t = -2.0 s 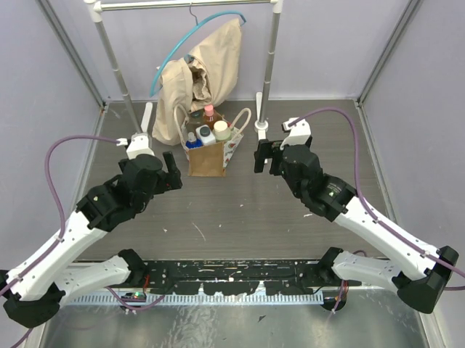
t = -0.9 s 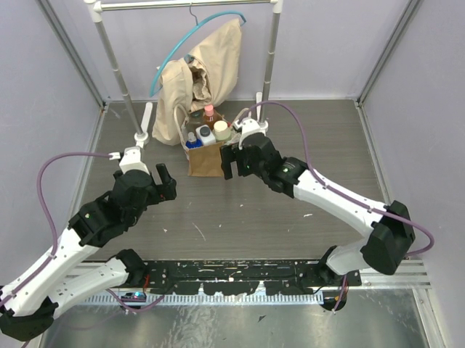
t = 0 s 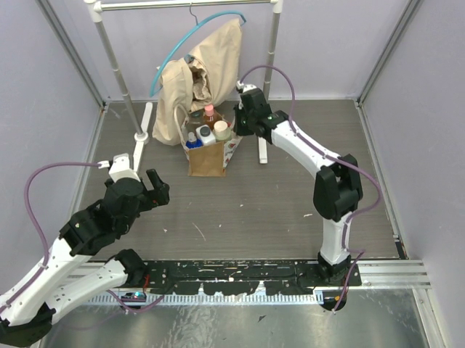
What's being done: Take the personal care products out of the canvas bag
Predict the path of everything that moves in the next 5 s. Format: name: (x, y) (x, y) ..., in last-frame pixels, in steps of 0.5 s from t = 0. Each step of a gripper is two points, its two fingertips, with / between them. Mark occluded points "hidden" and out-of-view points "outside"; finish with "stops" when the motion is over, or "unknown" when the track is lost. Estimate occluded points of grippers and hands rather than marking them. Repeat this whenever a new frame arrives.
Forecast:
brown canvas bag: (209, 145) (225, 181) (252, 216) (258, 224) (257, 222) (251, 213) stops
clear bottle with dark cap: (196, 125) (223, 154) (250, 190) (256, 198) (253, 197) (242, 192) stops
amber bottle with pink cap: (211, 123) (237, 157) (267, 197) (273, 204) (269, 202) (258, 193) (257, 193) (259, 197) stops
green bottle with cream cap: (222, 136) (239, 177) (268, 217) (274, 225) (272, 222) (269, 210) stops
white bottle with dark cap: (206, 140) (222, 175) (250, 212) (255, 220) (254, 219) (250, 214) stops
orange bottle with blue pump top: (194, 146) (208, 175) (233, 213) (239, 221) stops
beige garment on blue hanger: (197, 78) (208, 80) (208, 86) stops
robot's left gripper: (141, 191)/(167, 185) (147, 186)/(173, 181) (162, 186)/(188, 183) (163, 186)/(188, 181) (167, 183)/(191, 178) (192, 175)/(215, 172) (197, 171)/(221, 169) (203, 166)/(226, 164) stops
robot's right gripper: (234, 131)/(235, 131) (248, 181)/(249, 180) (258, 179)/(282, 172) (245, 180)/(266, 173) (224, 169)/(224, 169) (217, 166)/(228, 158) (230, 175)/(243, 167) (234, 179)/(251, 172) (237, 180)/(250, 175) (240, 183)/(254, 178) (241, 181)/(251, 176)

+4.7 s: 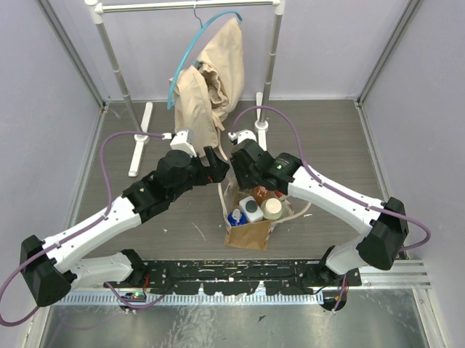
clear bottle with dark cap: (240, 194) (243, 188) (247, 173) (242, 189) (240, 196) (240, 196) (240, 196) (240, 196) (240, 196) (242, 181) (260, 160)
robot's right gripper: (241, 182)/(250, 178) (241, 175)/(250, 170) (247, 145)/(257, 140) (270, 115)/(271, 115) (247, 171)/(254, 167) (236, 184)/(248, 176) (234, 187)/(246, 179) (236, 188)/(249, 179) (240, 188)/(247, 182) (238, 170)/(247, 164) (259, 126)/(271, 122)

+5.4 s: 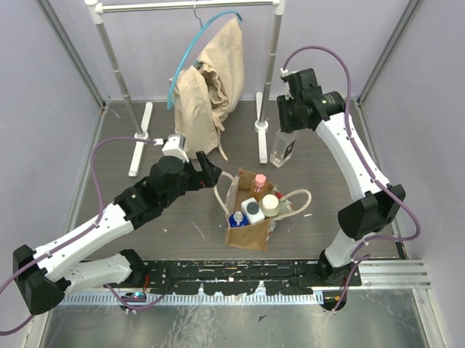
clear bottle with dark cap: (283, 146) (291, 154) stops
amber bottle with pink cap: (259, 191) (259, 191) (259, 191) (259, 191) (259, 191) (259, 191) (259, 191) (255, 179) (244, 160) (207, 143) (186, 163)
robot's left gripper: (197, 172)/(220, 169) (169, 173)/(194, 169) (212, 158)/(240, 164) (241, 173)/(265, 184) (253, 178)/(272, 188) (255, 179)/(270, 187) (259, 178)/(265, 182) (257, 172)/(263, 177) (247, 136)/(256, 141) (196, 115)/(207, 119) (189, 140)/(198, 144)
robot's right gripper: (283, 128)/(293, 126) (288, 140)/(302, 138) (289, 131)/(311, 130) (284, 153)/(305, 153) (287, 156)/(308, 157) (287, 158)/(309, 159) (287, 160)/(308, 160) (279, 169)/(298, 167) (262, 199)/(279, 193) (256, 198)/(273, 192) (250, 197)/(268, 190)

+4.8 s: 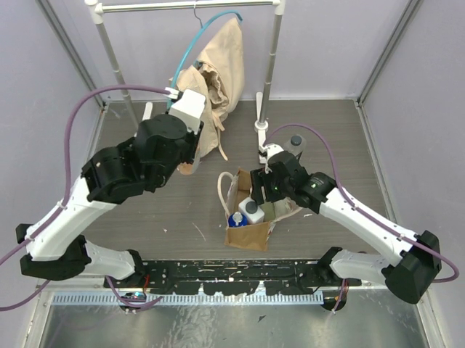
amber bottle with pink cap: (187, 157) (185, 176) (186, 193) (187, 203) (186, 205) (179, 193) (179, 180) (179, 187) stops
green bottle with cream cap: (263, 205) (259, 204) (257, 204) (257, 203) (260, 203) (263, 170) (256, 148) (260, 142) (255, 144) (251, 149) (250, 155)
robot's left gripper: (186, 130)/(196, 134) (183, 153)/(192, 156) (188, 168)/(197, 171) (185, 179)/(193, 181) (181, 182)/(190, 184) (172, 167)/(182, 167) (170, 163)/(180, 163) (172, 160)/(182, 160) (172, 158)/(189, 156) (171, 157)/(190, 156) (165, 158)/(192, 157)
robot's right gripper: (252, 197)/(269, 191) (245, 195)/(261, 188) (234, 198)/(252, 187) (238, 209)/(256, 196) (246, 199)/(262, 189) (252, 173)/(271, 164) (246, 145)/(267, 138) (253, 130)/(272, 127) (243, 141)/(259, 137) (239, 148)/(255, 143) (241, 136)/(264, 129)

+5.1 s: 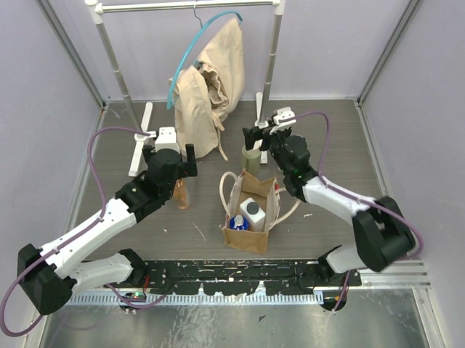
white bottle with dark cap: (252, 216) (252, 216) (252, 216) (254, 209) (267, 172) hidden hidden hidden (303, 180) stops
orange bottle with blue pump top: (238, 225) (238, 225) (238, 225) (238, 225) (238, 225) hidden hidden hidden (233, 222) hidden (203, 161)
robot's left gripper: (165, 158)/(192, 157) (210, 156)/(235, 165) (209, 171)/(224, 175) (217, 181)/(232, 187) (236, 193)/(249, 202) (242, 214)/(256, 225) (235, 218)/(253, 229) (234, 221)/(247, 229) (234, 193)/(249, 202) (215, 156)/(231, 164) (190, 132)/(208, 137)
robot's right gripper: (243, 129)/(268, 121) (233, 163)/(253, 155) (241, 213)/(260, 203) (247, 211)/(259, 205) (265, 169)/(281, 164) (299, 140)/(319, 138) (310, 146)/(329, 147) (306, 169)/(321, 171) (300, 170)/(315, 173) stops

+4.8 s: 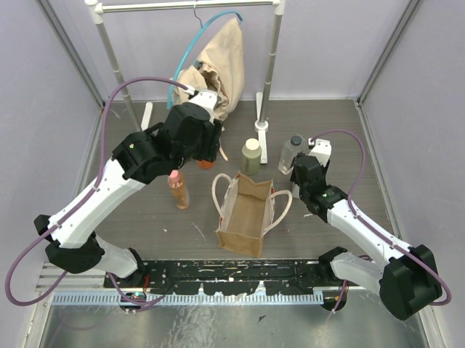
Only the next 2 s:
orange bottle with blue pump top: (205, 157) (199, 170) (206, 181) (211, 188) (211, 192)
robot's left gripper: (199, 139)/(217, 144) (192, 144)/(208, 148) (201, 163)/(215, 166) (205, 171)/(219, 175) (203, 174)/(221, 178)
robot's right gripper: (299, 169)/(313, 172) (294, 169)/(314, 172) (293, 160)/(320, 164) (298, 148)/(327, 152) (297, 147)/(326, 150)

